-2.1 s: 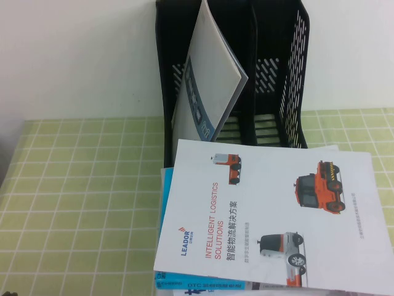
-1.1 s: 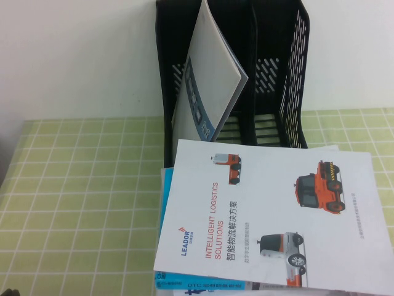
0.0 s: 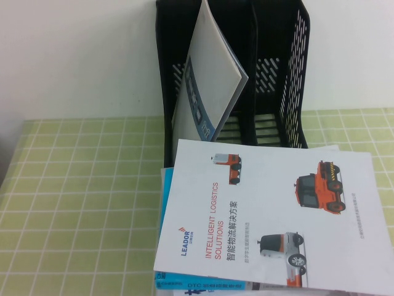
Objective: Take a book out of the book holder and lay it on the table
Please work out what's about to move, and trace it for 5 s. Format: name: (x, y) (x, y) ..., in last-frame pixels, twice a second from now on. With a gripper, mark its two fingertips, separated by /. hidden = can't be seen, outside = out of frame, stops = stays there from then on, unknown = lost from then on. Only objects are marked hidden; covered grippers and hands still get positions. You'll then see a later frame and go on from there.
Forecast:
robot's left gripper: outside outside outside (81, 116)/(81, 116) (151, 108)/(152, 108) (141, 92)/(141, 92) (141, 91)/(141, 91) (145, 95)/(145, 95) (146, 97)/(146, 97) stops
robot's right gripper: outside outside outside outside (271, 147)/(277, 145) (228, 121)/(247, 113) (225, 107)/(244, 99) (227, 108)/(245, 99) (231, 104)/(249, 96) (232, 109)/(250, 103) (201, 91)/(214, 88)

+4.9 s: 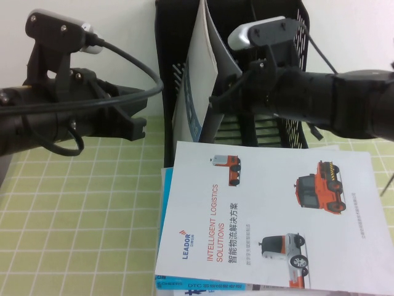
AgileX brochure with grey back cover: (214, 81) (223, 64) (231, 46) (237, 111) (292, 92) (262, 194) (265, 203) (268, 210) stops
robot's left gripper: (147, 97)/(147, 97) (152, 103)/(152, 103) (142, 59)/(142, 59) (96, 65)/(96, 65) (90, 53)/(90, 53) (96, 65)/(96, 65) (96, 67)/(96, 67) (108, 94)/(108, 94) (64, 129)/(64, 129) (33, 257)/(34, 257) (22, 259)/(22, 259)
robot's right gripper: (203, 90)/(219, 85) (206, 47)/(207, 47) outside (273, 72)/(273, 72) (284, 64)/(284, 64) (213, 207)/(213, 207) (233, 239)/(233, 237) (224, 295)/(225, 241) (277, 208)/(278, 188) (393, 184)/(393, 184) outside

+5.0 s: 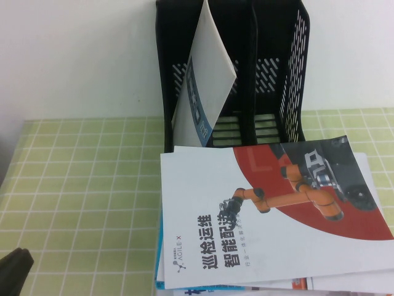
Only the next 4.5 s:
robot's left gripper: (22, 259)/(22, 259) outside outside outside stops

